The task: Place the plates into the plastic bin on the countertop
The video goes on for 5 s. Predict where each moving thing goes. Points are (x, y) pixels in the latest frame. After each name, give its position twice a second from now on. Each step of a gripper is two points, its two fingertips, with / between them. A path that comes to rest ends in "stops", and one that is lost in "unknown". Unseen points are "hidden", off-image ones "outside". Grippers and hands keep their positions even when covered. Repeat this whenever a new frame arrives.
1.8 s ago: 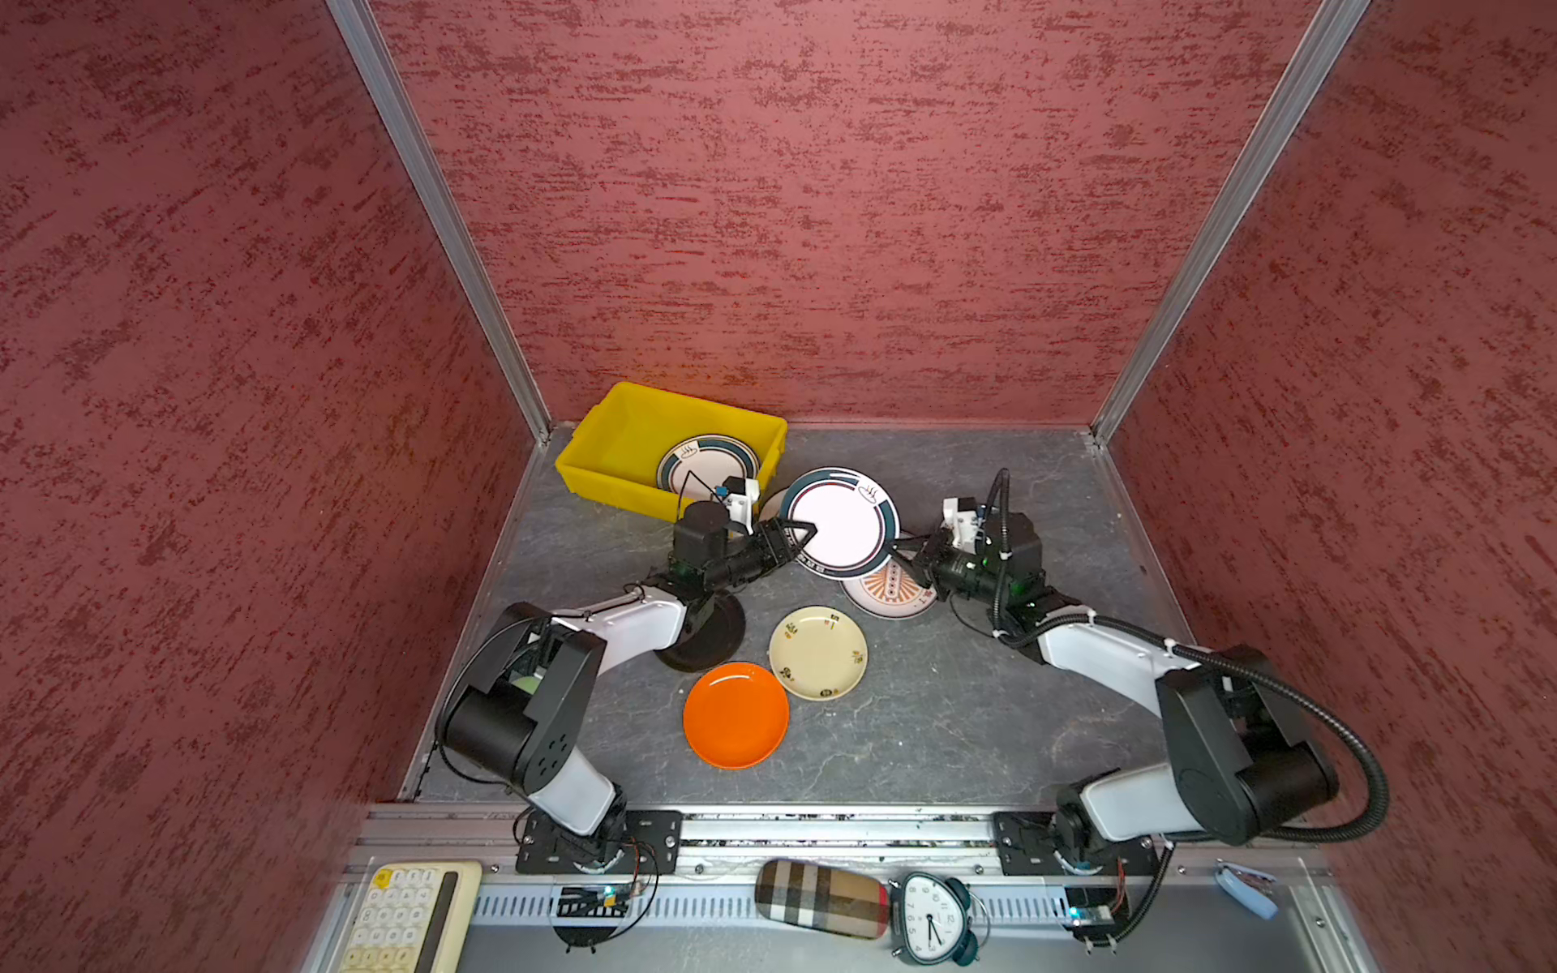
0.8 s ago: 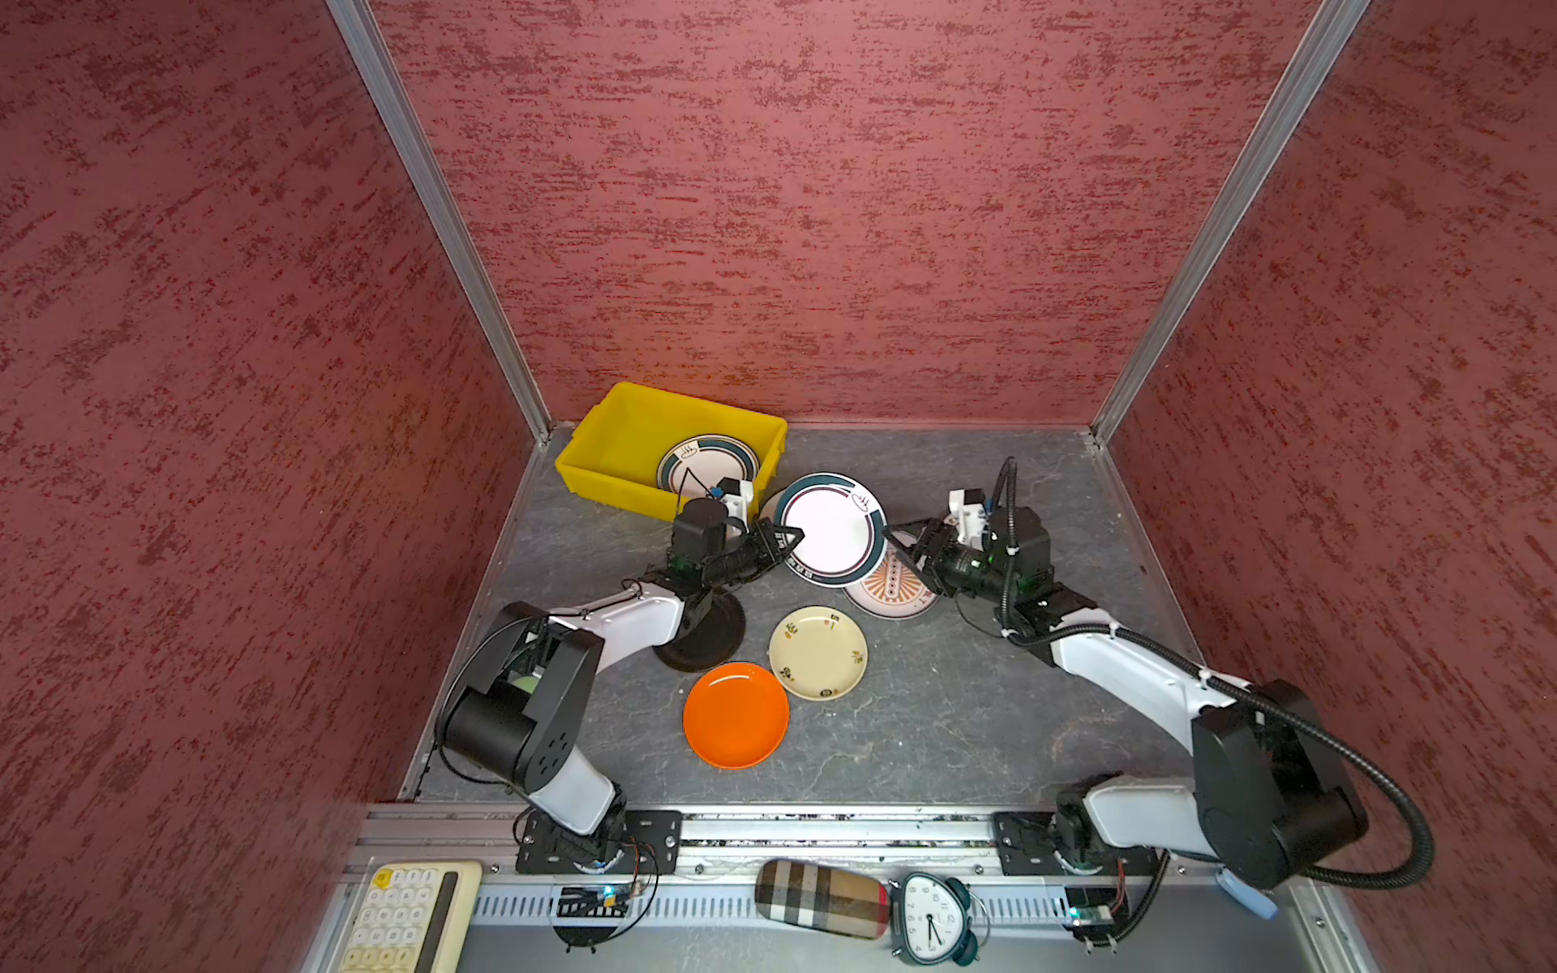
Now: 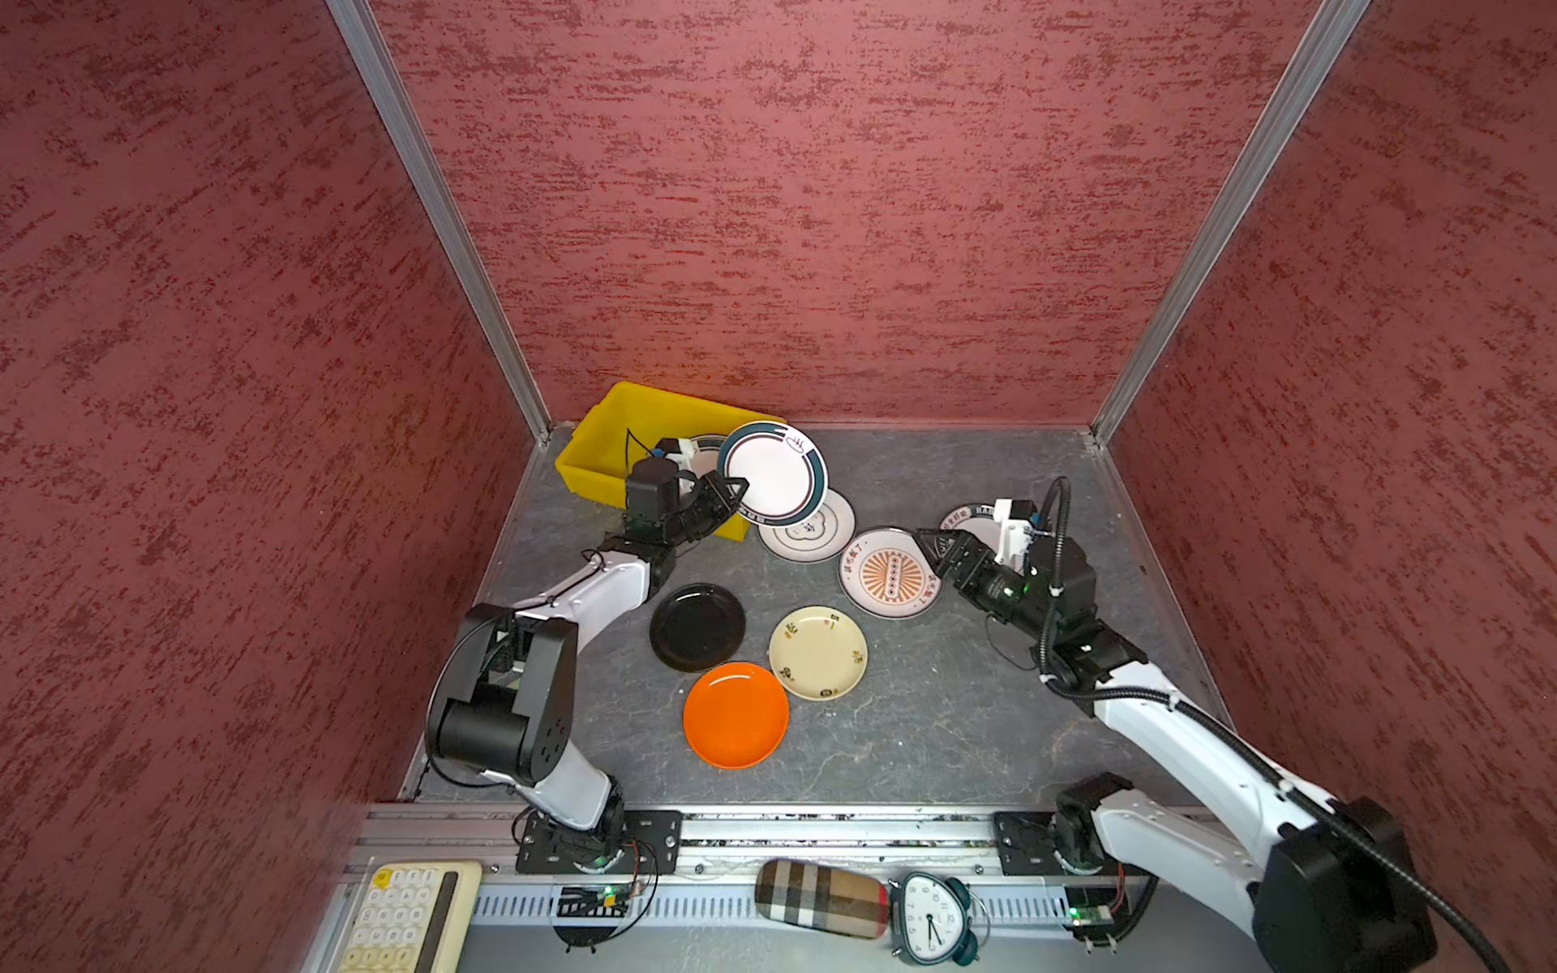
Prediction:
white plate with dark striped rim: (771, 472) (742, 467) (713, 462) (684, 457) (696, 464) (704, 468) stops
robot's left gripper: (744, 484)/(746, 483) (703, 453)/(704, 451) (666, 442)/(668, 440) (664, 462)/(667, 460) (668, 462)/(681, 455) (656, 472)/(702, 452) (660, 467)/(710, 451) (667, 463)/(722, 446) (690, 500)/(743, 485) (721, 502)/(771, 490) (728, 514)/(775, 503)
robot's right gripper: (915, 533)/(942, 556) (923, 533)/(954, 551) (921, 535)/(960, 547) (919, 545)/(960, 558) (919, 551)/(959, 566) (919, 557)/(960, 573) (928, 567)/(970, 586) (945, 586)/(993, 609) (971, 592)/(1019, 622) (998, 587)/(1030, 625) (1018, 581)/(1034, 607)

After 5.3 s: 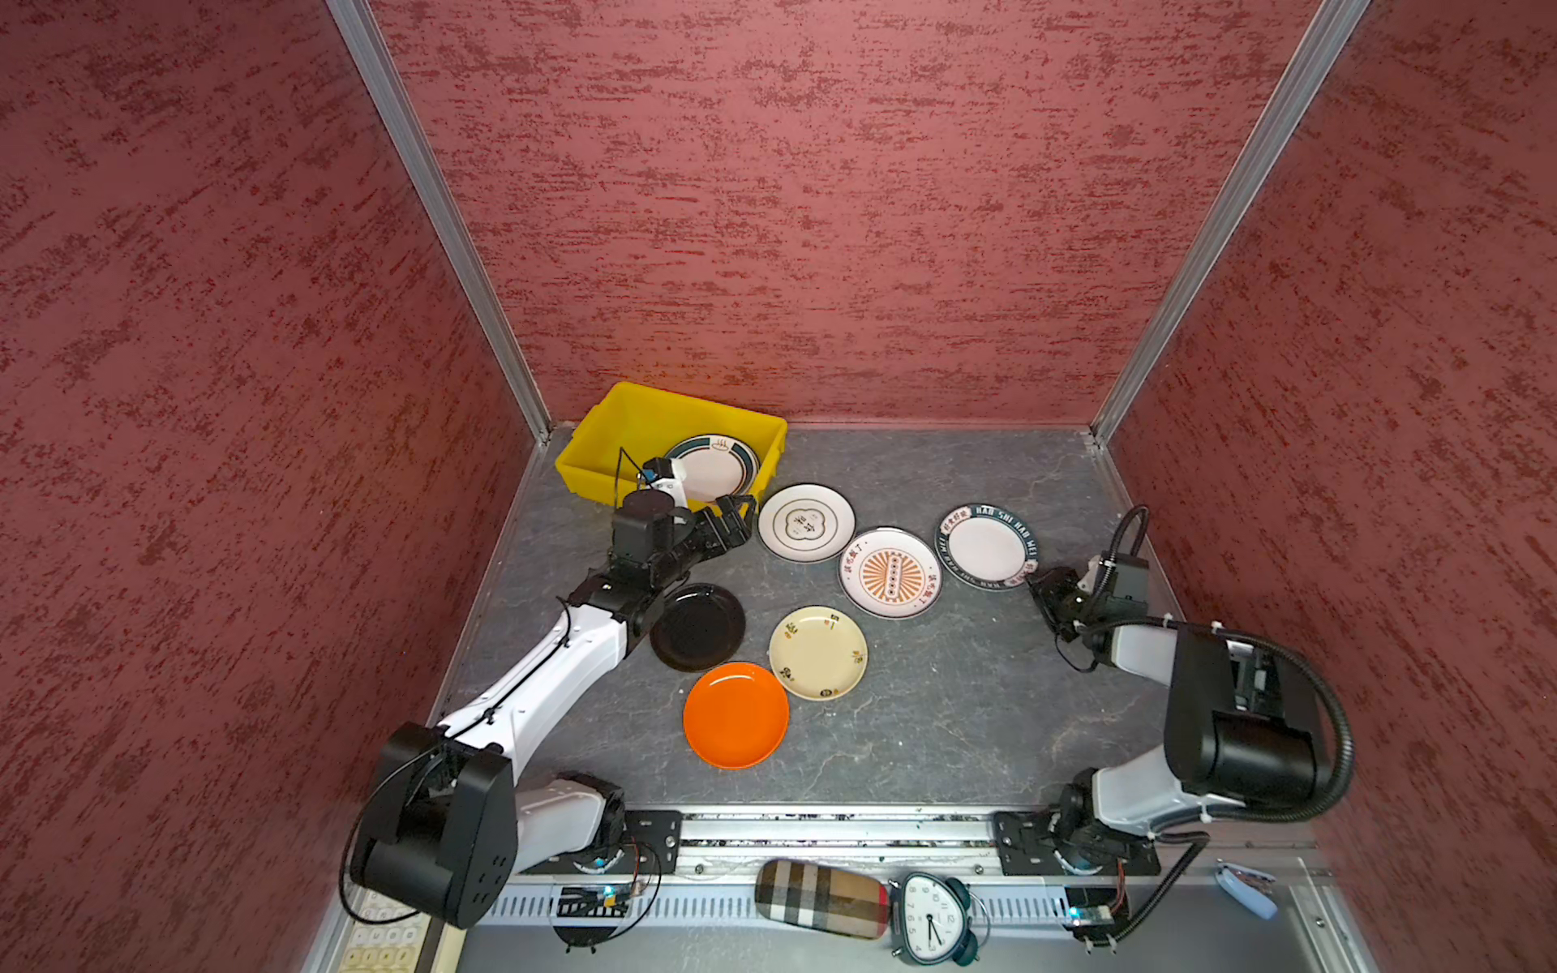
white plate with green lettered rim: (985, 545) (983, 540) (990, 533) (988, 504) (898, 508) (856, 489) (832, 504) (823, 504) (794, 498) (724, 459) (691, 450)
robot's left gripper: (708, 518)/(753, 501) (687, 520)/(728, 499) (689, 519)/(729, 498) (721, 521)/(760, 504) (756, 522)/(779, 512) (785, 531)/(799, 524) (792, 531)/(798, 527) (789, 523)/(791, 522) (758, 517)/(760, 516) (689, 465)/(691, 464) (660, 464)/(662, 462)
robot's right gripper: (1028, 575)/(1038, 594) (1012, 567)/(1012, 570) (1026, 559)/(1026, 561) (1020, 534)/(1020, 535) (939, 530)/(940, 531) (898, 510)/(898, 511) (874, 522)/(875, 523) (856, 517)/(868, 533) (860, 502)/(887, 528) (908, 522)/(945, 543) (924, 535)/(965, 558)

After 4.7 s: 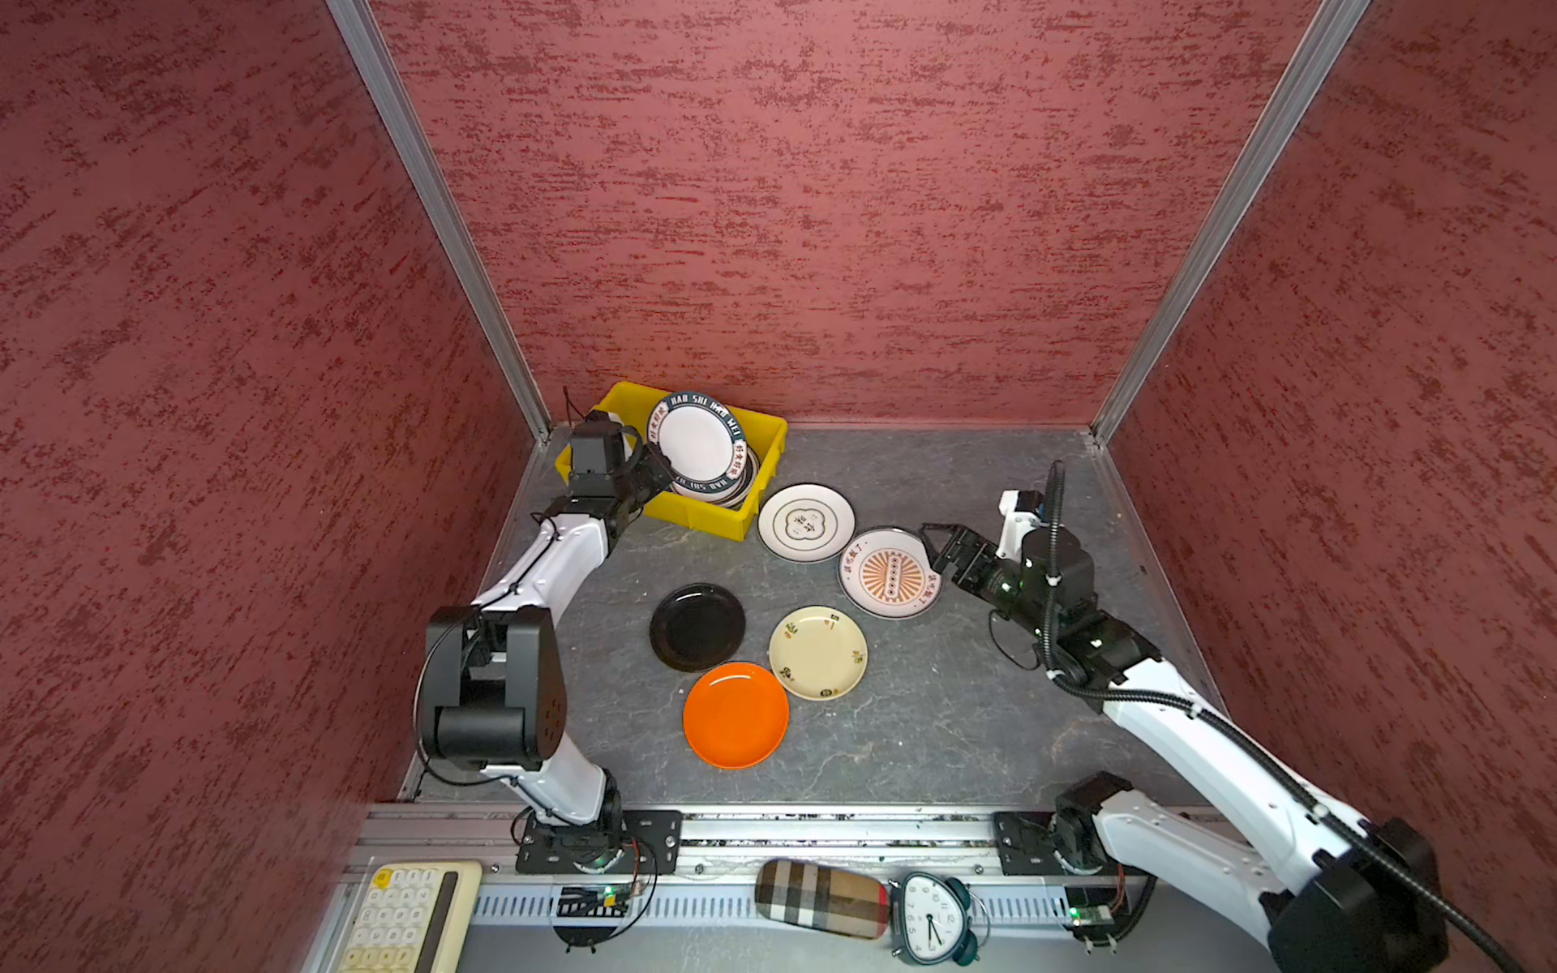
robot's left gripper: (666, 462)/(668, 460) (663, 466)/(665, 465) (666, 470)/(673, 465) (659, 475)/(681, 460) (651, 472)/(695, 449) (654, 463)/(703, 442) (695, 511)/(740, 495) (748, 549)/(793, 541) (741, 559)/(789, 555) stops
robot's right gripper: (922, 529)/(961, 550) (920, 539)/(962, 563) (919, 541)/(961, 565) (919, 542)/(961, 567) (917, 545)/(959, 571) (910, 569)/(948, 598) (927, 605)/(961, 637) (928, 610)/(962, 639) (911, 609)/(938, 632) (909, 594)/(922, 607) (923, 594)/(926, 598)

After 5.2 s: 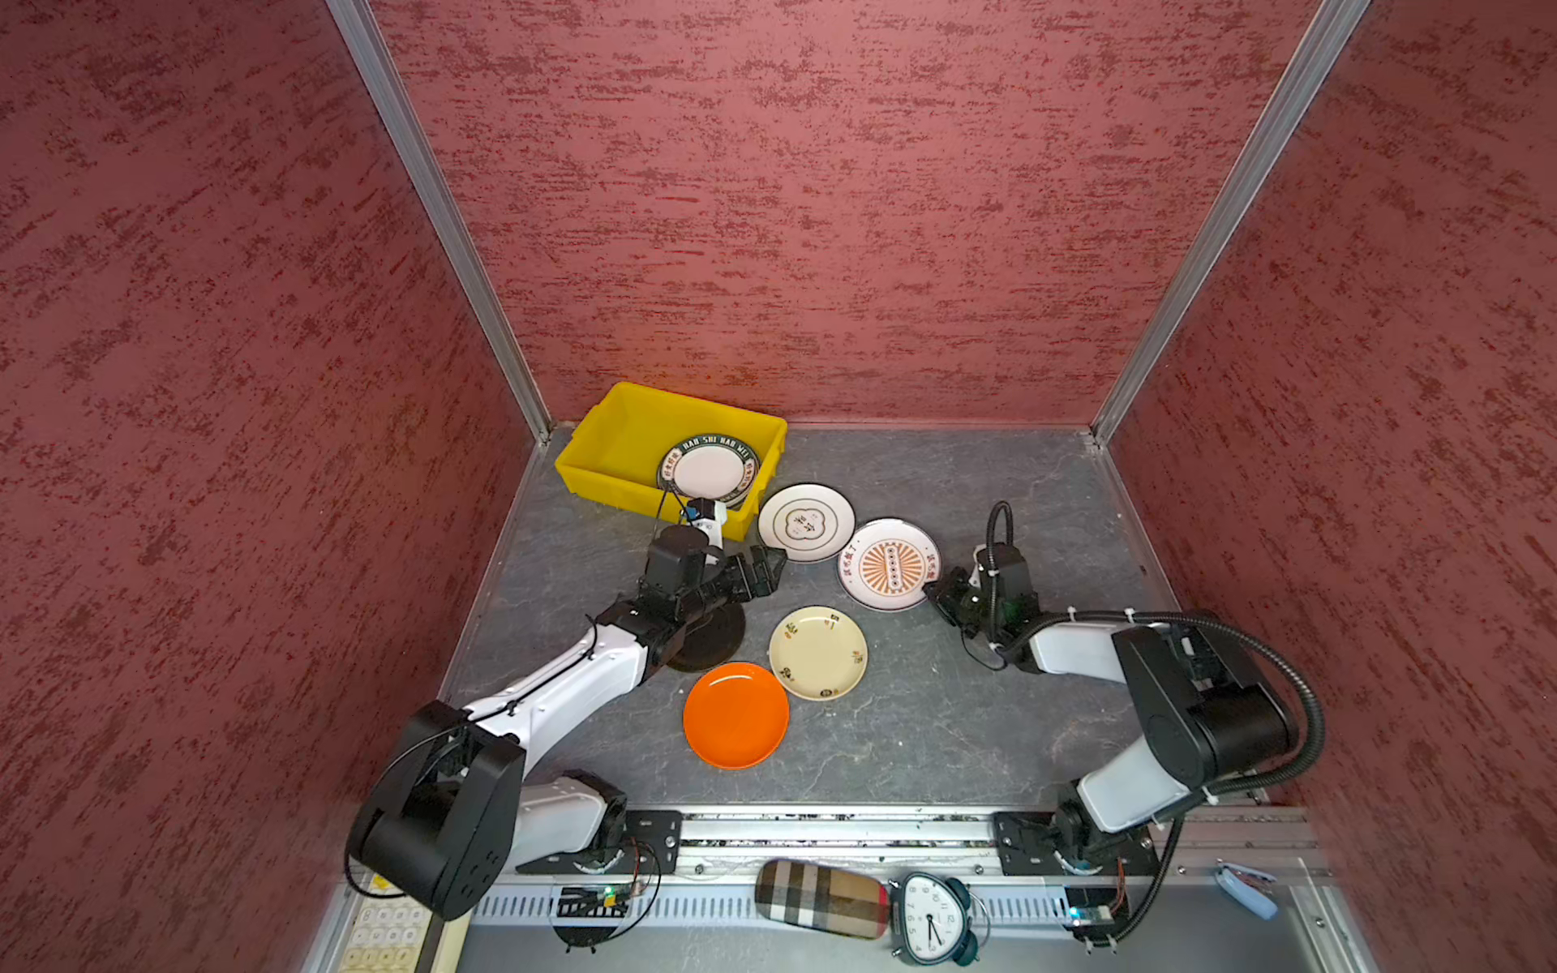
white plate with orange sunburst: (888, 562) (910, 572) (912, 545) (888, 557) (882, 560) (880, 561) (878, 562) (878, 562) (874, 569) (866, 569) (841, 549)
robot's left gripper: (738, 564)/(785, 555) (751, 565)/(797, 556) (776, 562)/(820, 556) (807, 560)/(850, 557) (817, 560)/(845, 556) (826, 556)/(838, 554) (827, 551)/(828, 551) (826, 552)/(828, 551) (826, 555)/(828, 555) (816, 556)/(817, 556) (796, 546)/(797, 545)

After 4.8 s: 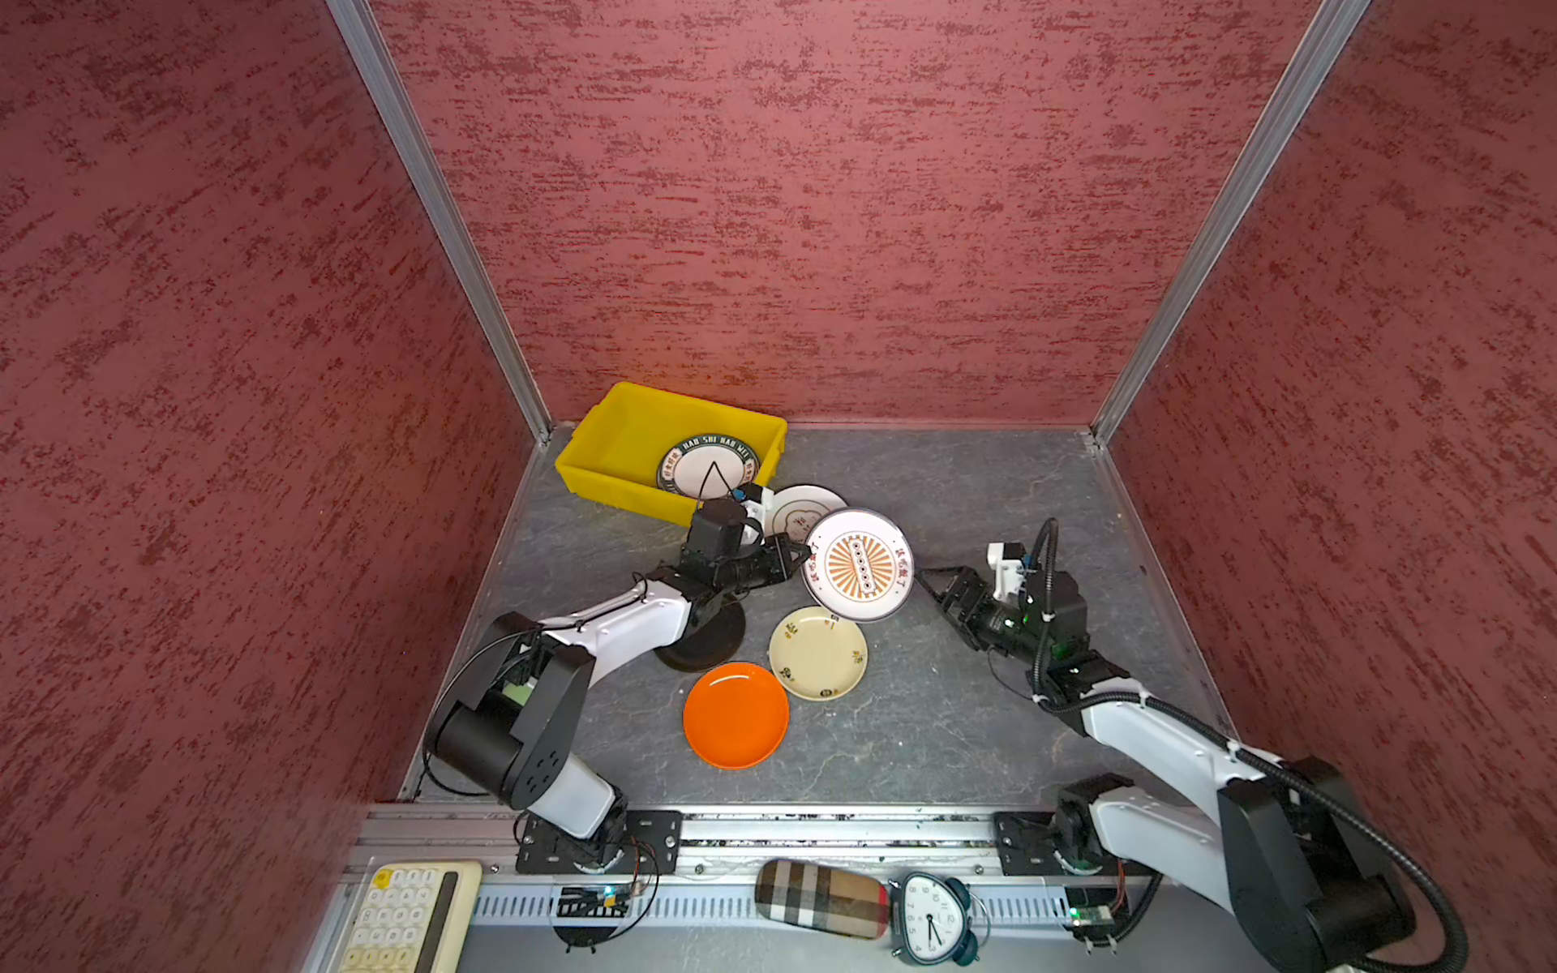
white plate with orange sunburst: (859, 562) (815, 530) (749, 445) (725, 431) (703, 420) (701, 448) (703, 455) stops
robot's left gripper: (807, 552)/(809, 551) (765, 525)/(766, 524) (702, 450)/(704, 450) (664, 439)/(666, 438) (663, 418)/(664, 417) (664, 443)/(665, 443) (662, 445)/(664, 444) (651, 450)/(681, 434) (649, 450)/(693, 429) (665, 448)/(716, 428) (674, 514)/(726, 495)

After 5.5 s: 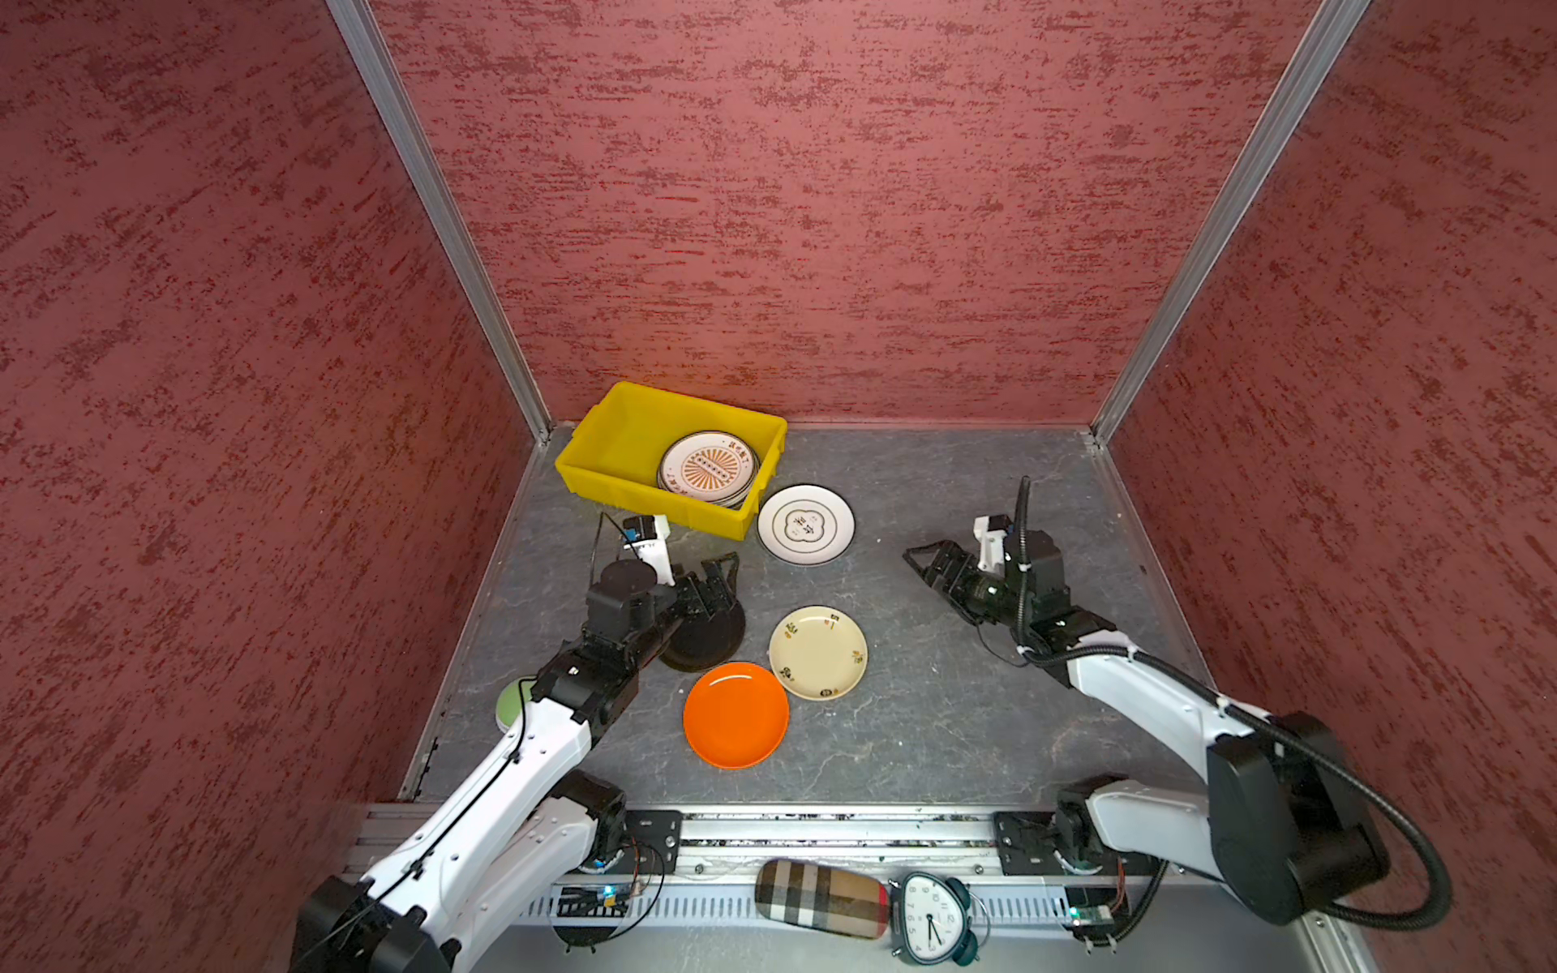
white plate with thin outline and emblem: (805, 523) (805, 523) (805, 523) (805, 523) (805, 523) (805, 523) (813, 527) (830, 530) (848, 533) (858, 528) (861, 525)
robot's left gripper: (684, 567)/(736, 558) (689, 576)/(741, 568) (694, 585)/(745, 576) (693, 584)/(744, 574) (693, 586)/(743, 576) (692, 588)/(742, 577) (692, 588)/(742, 576) (691, 588)/(741, 575) (691, 588)/(740, 575) (696, 588)/(745, 576) (740, 574)/(787, 565)
robot's right gripper: (906, 554)/(935, 582) (876, 522)/(908, 546) (862, 523)/(885, 541) (849, 519)/(863, 530) (845, 521)/(855, 529) (851, 527)/(852, 528) (861, 531)/(862, 532) (879, 533)/(880, 534) (895, 541)/(896, 542) (907, 531)/(908, 532) (914, 537)/(915, 538)

